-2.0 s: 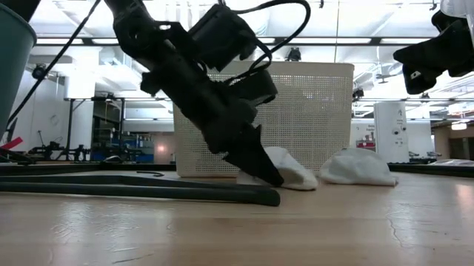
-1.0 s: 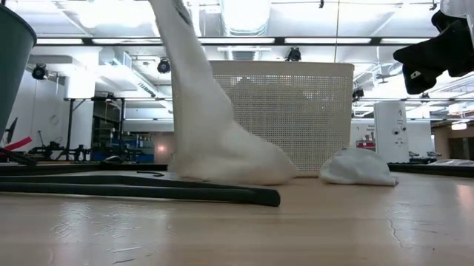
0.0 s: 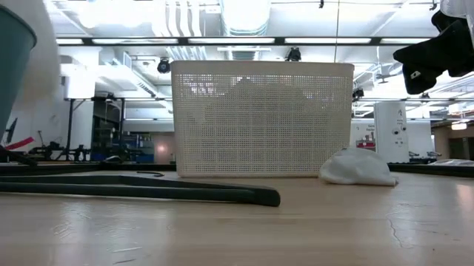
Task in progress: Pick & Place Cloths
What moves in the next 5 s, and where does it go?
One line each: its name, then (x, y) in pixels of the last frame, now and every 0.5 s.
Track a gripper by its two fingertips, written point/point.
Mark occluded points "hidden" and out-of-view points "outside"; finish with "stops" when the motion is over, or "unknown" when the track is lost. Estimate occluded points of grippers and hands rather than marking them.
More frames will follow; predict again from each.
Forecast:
white cloth: (32, 50) (16, 18) (45, 69) (27, 27) hidden hidden hidden hidden hidden hidden hidden

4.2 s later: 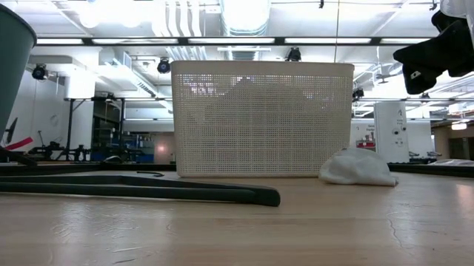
robot's left gripper: outside outside outside outside outside outside (251, 46)/(256, 22) (233, 28)/(233, 2) (199, 11)/outside outside outside
robot's right gripper: (399, 60)/(399, 60) (399, 60)/(399, 60) (399, 60)/(399, 60) (399, 60)/(399, 60) (399, 60)/(399, 60) (399, 60)/(399, 60) (399, 56)/(399, 56) (395, 21)/(395, 21) (378, 13)/(378, 13) (350, 32)/(352, 42) (349, 107)/(354, 108)

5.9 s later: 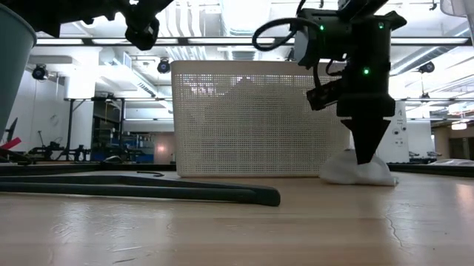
white cloth: (357, 169) (344, 154) (250, 85) (247, 89) (194, 77) (113, 59) hidden hidden hidden hidden hidden
teal plastic basket: (13, 65) (13, 65) (13, 65) (13, 65) (13, 65) (13, 65) (13, 65) (13, 68) (17, 83) (23, 96) (33, 106)
robot's left gripper: outside outside (196, 11)/outside (236, 9)/outside (232, 3)/outside outside outside outside outside outside outside
robot's right gripper: (364, 173)/(365, 168) (336, 145)/(336, 145) (262, 11)/(262, 11) outside outside (259, 17)/(258, 25) (266, 47)/(266, 55) stops

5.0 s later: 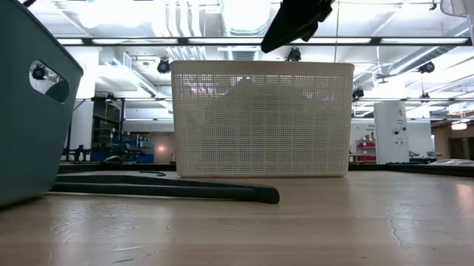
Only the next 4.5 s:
robot's left gripper: outside outside outside outside (103, 15)/(88, 3) (97, 38)/(82, 29) (106, 54)/(97, 48) (107, 63)/(97, 59) stops
robot's right gripper: (266, 50)/(266, 53) (256, 36)/(256, 37) (288, 34)/(288, 34) (347, 24)/(347, 24) (374, 41)/(374, 41) (386, 58)/(386, 58) (385, 77)/(385, 77) stops

